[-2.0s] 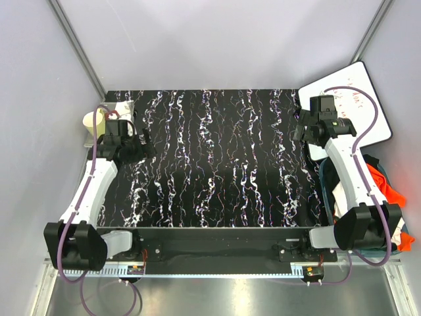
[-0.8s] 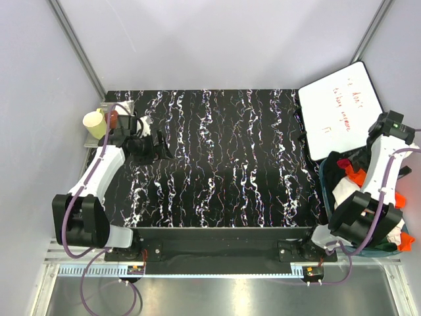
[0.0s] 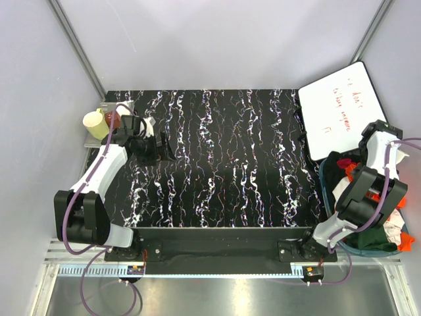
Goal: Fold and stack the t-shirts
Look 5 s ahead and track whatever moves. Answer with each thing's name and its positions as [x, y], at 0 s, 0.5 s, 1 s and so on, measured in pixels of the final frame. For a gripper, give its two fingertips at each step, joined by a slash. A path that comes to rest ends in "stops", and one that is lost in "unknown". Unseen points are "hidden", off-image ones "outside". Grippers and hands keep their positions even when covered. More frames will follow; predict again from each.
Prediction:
orange t-shirt: [374, 189] [374, 189] [371, 176] [340, 152] [284, 145] [240, 159] [228, 163] [229, 163] [229, 163] [224, 155] [218, 142]
robot's left gripper: [157, 164]/[175, 159] [154, 166]/[173, 162] [153, 165]/[173, 160] [150, 160]/[170, 156] [138, 145]/[160, 140] [138, 144]/[160, 139] [144, 162]/[165, 158] [157, 172]/[176, 170] [167, 169]/[167, 169] [163, 160]/[163, 160] [148, 125]/[148, 125]
robot's right gripper: [361, 188]/[371, 196] [362, 185]/[362, 185] [364, 144]/[364, 144] [325, 84]/[325, 84] [224, 121]/[224, 121] [169, 165]/[169, 165] [196, 125]/[217, 121] [258, 133]/[280, 135] [256, 144]/[276, 146] [259, 147]/[259, 147] [268, 102]/[268, 102]

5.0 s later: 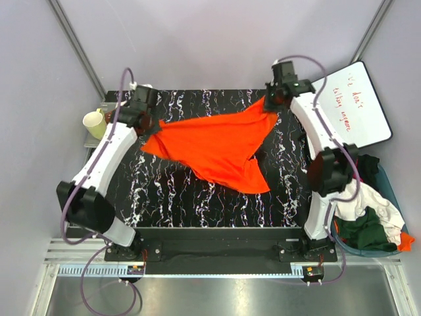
orange t-shirt: [218, 145] [217, 130] [220, 192] [220, 194] [217, 187] [208, 172] [202, 164] [202, 164] [203, 164] [207, 161] [206, 175]
robot's left gripper: [151, 131]/[151, 131] [137, 135]/[137, 135] [134, 187]/[157, 180] [185, 164]/[203, 164] [203, 163]/[203, 163] [159, 135]/[159, 135] [159, 138]/[159, 138] [159, 140]/[159, 140] [160, 140]/[160, 140] [160, 141]/[160, 141] [151, 144]/[151, 144]
robot's right gripper: [265, 110]/[265, 110] [276, 120]/[276, 120] [275, 185]/[275, 185] [275, 195]/[277, 195] [274, 190]/[277, 191] [268, 162]/[271, 162] [252, 136]/[273, 140] [225, 129]/[243, 133] [229, 142]/[229, 142] [249, 125]/[249, 125] [270, 204]/[273, 205]

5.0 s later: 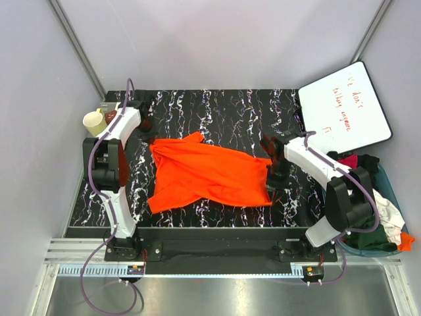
orange t-shirt: [205, 174] [211, 184] [209, 191] [207, 192] [207, 192] [207, 192] [207, 192] [204, 188] [197, 169] [196, 179] [196, 179]
robot's left gripper: [151, 143]/[151, 143] [151, 149]/[151, 149] [158, 192]/[158, 192] [146, 154]/[168, 151] [160, 153]/[176, 152] [167, 157]/[171, 157] [168, 155]/[168, 155] [163, 149]/[163, 149] [150, 120]/[150, 120] [151, 141]/[151, 141] [152, 141]/[152, 141]
robot's right gripper: [270, 203]/[272, 203] [252, 168]/[276, 173] [250, 180]/[273, 182] [246, 171]/[268, 174] [248, 174]/[270, 176] [253, 160]/[275, 164] [248, 158]/[267, 162] [252, 161]/[252, 161] [257, 123]/[257, 123] [253, 145]/[272, 151] [243, 144]/[260, 151]

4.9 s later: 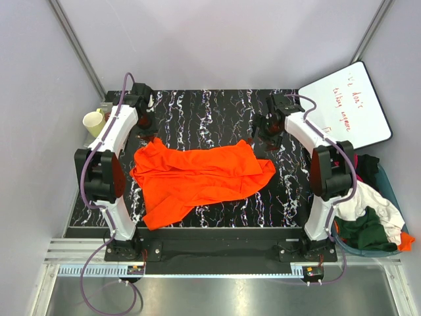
orange t-shirt: [196, 179] [196, 179] [196, 180] [196, 178] [196, 176] [191, 163] [147, 173] [118, 181] [130, 183] [176, 165] [188, 169]
robot's left gripper: [152, 141]/[152, 141] [153, 141]/[153, 141] [152, 142]/[152, 142] [152, 140]/[152, 140] [149, 145]/[149, 145] [137, 122]/[137, 122] [102, 129]/[102, 129] [109, 118]/[109, 118] [144, 134]/[144, 134] [186, 107]/[186, 107] [148, 141]/[148, 141]
robot's right gripper: [247, 142]/[264, 149] [238, 137]/[253, 144] [236, 146]/[236, 146] [242, 136]/[242, 136] [253, 145]/[253, 145] [266, 105]/[266, 105] [302, 108]/[302, 108] [296, 107]/[296, 107] [225, 147]/[236, 144] [212, 142]/[227, 140] [213, 150]/[230, 149]

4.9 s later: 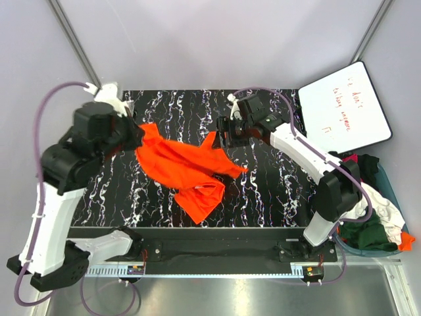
orange t-shirt: [188, 168] [190, 172] [191, 177] [192, 180] [192, 179] [191, 179] [196, 153] [203, 133] [202, 149] [200, 160] [200, 166]
robot's left gripper: [144, 130]/[144, 130] [154, 164]/[154, 164] [155, 163]/[155, 163] [157, 165]/[157, 165] [157, 165]/[157, 165] [156, 163]/[156, 163] [147, 109]/[147, 109] [119, 95]/[119, 95] [98, 94]/[98, 94] [150, 82]/[150, 82] [156, 112]/[156, 112]
robot's right gripper: [212, 147]/[228, 146] [222, 166]/[240, 168] [233, 176]/[247, 189] [233, 185]/[243, 201] [224, 185]/[226, 188] [225, 176]/[225, 176] [252, 93]/[252, 93] [301, 90]/[301, 90] [313, 104]/[313, 104] [281, 114]/[281, 114] [260, 122]/[260, 122]

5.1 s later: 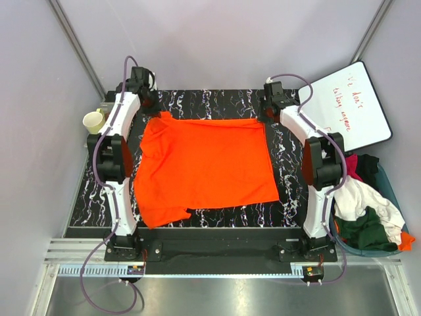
orange t-shirt: [201, 167] [202, 172] [202, 178] [201, 180] [201, 180] [203, 178] [208, 170] [213, 168] [215, 169] [217, 164] [217, 159]
robot's left gripper: [159, 115]/[159, 115] [156, 123]/[156, 123] [155, 159]/[155, 159] [142, 165]/[163, 159] [151, 150]/[156, 149] [160, 154]/[160, 154] [163, 150]/[163, 150] [161, 168]/[161, 168] [165, 162]/[165, 162] [173, 154]/[173, 154] [171, 137]/[171, 137]
robot's right gripper: [260, 120]/[260, 120] [259, 123]/[259, 123] [257, 138]/[257, 138] [252, 152]/[267, 155] [257, 144]/[257, 144] [245, 154]/[245, 154] [250, 138]/[250, 138] [255, 137]/[255, 137] [254, 137]/[254, 137] [245, 116]/[265, 118] [252, 136]/[273, 139]

